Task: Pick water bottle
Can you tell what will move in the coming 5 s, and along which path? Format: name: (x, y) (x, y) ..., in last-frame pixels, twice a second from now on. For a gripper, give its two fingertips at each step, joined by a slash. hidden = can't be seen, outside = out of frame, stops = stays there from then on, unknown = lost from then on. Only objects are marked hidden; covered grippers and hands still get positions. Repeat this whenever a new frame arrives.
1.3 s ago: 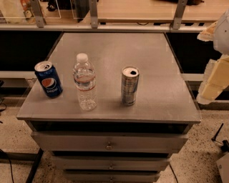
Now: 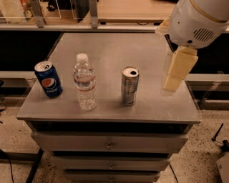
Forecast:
clear plastic water bottle: (86, 84) (86, 84) (86, 84) (86, 84) (86, 84) (86, 84) (83, 85) (81, 86) (81, 87) (83, 78) (86, 58)
robot gripper: (166, 93)/(157, 31) (146, 95)/(139, 37) (126, 95)/(123, 40) (107, 95)/(107, 44) (93, 98)/(95, 49) (81, 102)/(84, 54) (73, 101)/(78, 59) (69, 94)/(76, 65) (69, 90)/(75, 68) (71, 81)/(77, 58) (73, 60)/(78, 39)

